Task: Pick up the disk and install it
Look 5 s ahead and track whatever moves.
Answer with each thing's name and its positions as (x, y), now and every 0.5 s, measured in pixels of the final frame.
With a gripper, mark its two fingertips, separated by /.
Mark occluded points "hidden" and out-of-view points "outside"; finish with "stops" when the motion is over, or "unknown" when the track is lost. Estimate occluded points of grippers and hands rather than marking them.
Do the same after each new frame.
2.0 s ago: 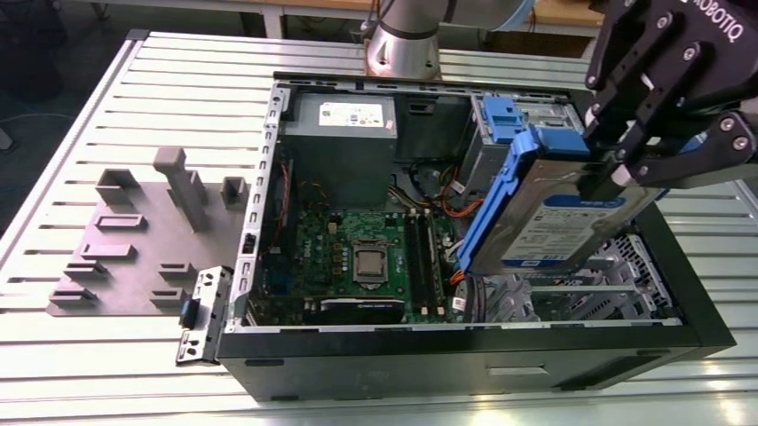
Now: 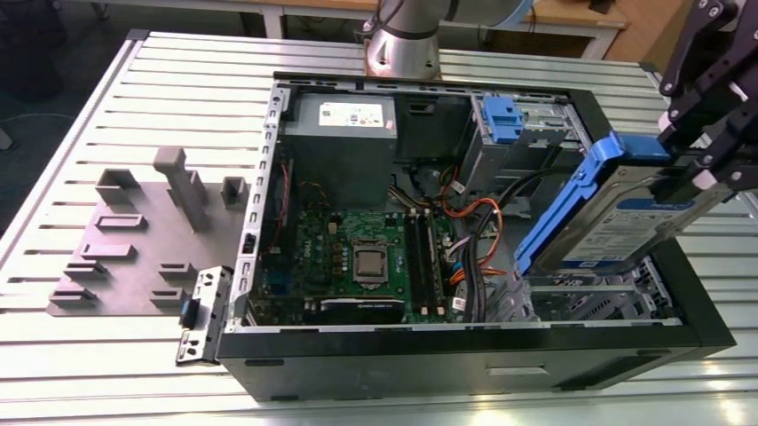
hard disk in blue caddy: (624, 209) (634, 209) (639, 211) (640, 214) (640, 217) (639, 219) stops
gripper: (647, 165)/(664, 193) (662, 166)/(680, 195) (663, 168)/(681, 197) (659, 172)/(677, 200) (663, 174)/(681, 202) (660, 177)/(678, 206) (660, 178)/(678, 206) (659, 179)/(676, 207) stops

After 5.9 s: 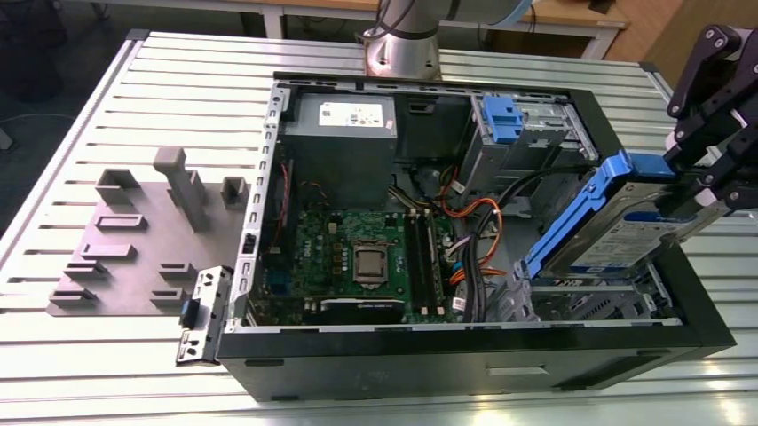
hard disk in blue caddy: (631, 219) (630, 220) (628, 221) (627, 222) (625, 224) (624, 224) (624, 224) (620, 228) (615, 233) (609, 238) (604, 242)
gripper: (656, 180)/(671, 208) (655, 181)/(670, 209) (654, 182)/(668, 210) (652, 183)/(667, 211) (649, 186)/(664, 214) (649, 187)/(663, 215) (648, 187)/(662, 215) (645, 191)/(658, 219) (640, 196)/(653, 224) (634, 202)/(647, 229) (628, 208)/(640, 235)

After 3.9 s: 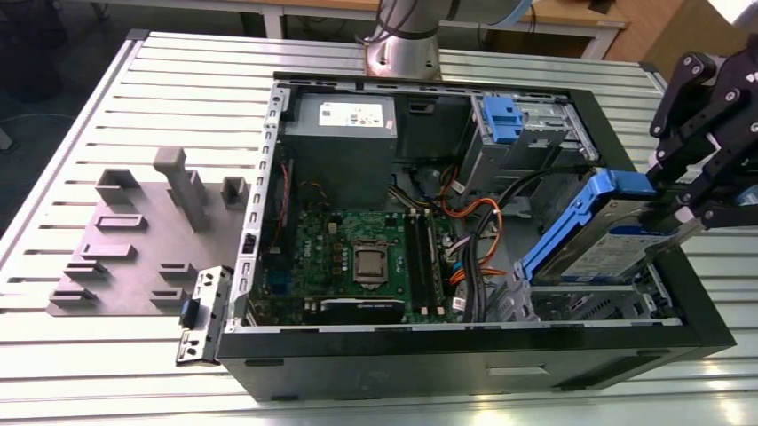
hard disk in blue caddy: (616, 232) (611, 237) (605, 242) (600, 246) (594, 251) (590, 256) (585, 260) (580, 264) (575, 269) (570, 276) (565, 283)
gripper: (641, 195)/(654, 223) (635, 200)/(648, 228) (629, 207)/(641, 233) (622, 213)/(634, 240) (616, 219)/(628, 246) (611, 225)/(621, 251) (606, 230)/(616, 256) (600, 236)/(610, 261) (595, 241)/(605, 266) (591, 245)/(600, 270) (590, 246)/(600, 271)

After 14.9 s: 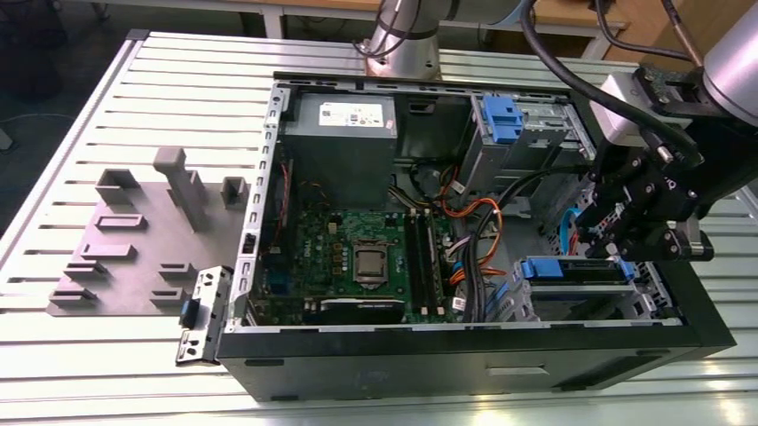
gripper: (586, 225)/(597, 254) (586, 225)/(597, 254) (589, 234)/(593, 245) (590, 237)/(592, 242) (590, 237)/(592, 243) (593, 244)/(595, 250) (594, 251)/(596, 257) (591, 252)/(593, 258) stops

